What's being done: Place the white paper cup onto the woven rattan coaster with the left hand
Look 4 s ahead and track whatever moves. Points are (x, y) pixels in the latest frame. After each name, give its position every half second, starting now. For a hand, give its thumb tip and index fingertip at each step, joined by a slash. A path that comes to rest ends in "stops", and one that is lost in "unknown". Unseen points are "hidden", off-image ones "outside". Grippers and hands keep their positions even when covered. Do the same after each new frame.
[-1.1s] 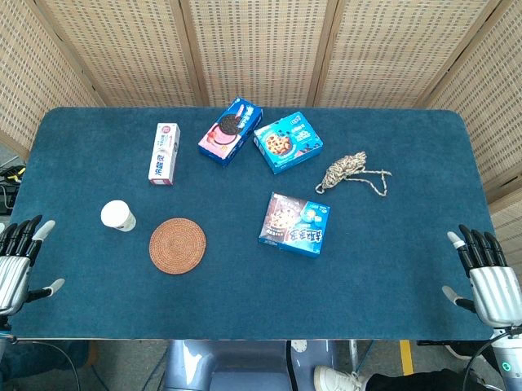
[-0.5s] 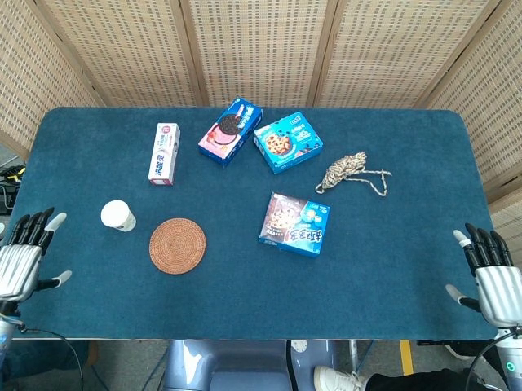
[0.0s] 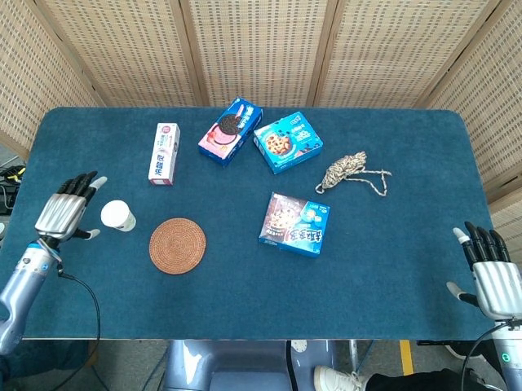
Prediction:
white paper cup: (118, 216) (118, 216) (118, 215) (124, 215) (151, 229) (164, 236) (172, 240) (177, 242) (177, 242)
left robot hand: (98, 232)/(105, 178) (112, 231)/(126, 180) (118, 231)/(129, 199) (124, 230)/(134, 199) (149, 245)/(164, 213) (162, 251)/(179, 221) (168, 255)/(186, 223) (162, 255)/(186, 209) (139, 252)/(162, 201)

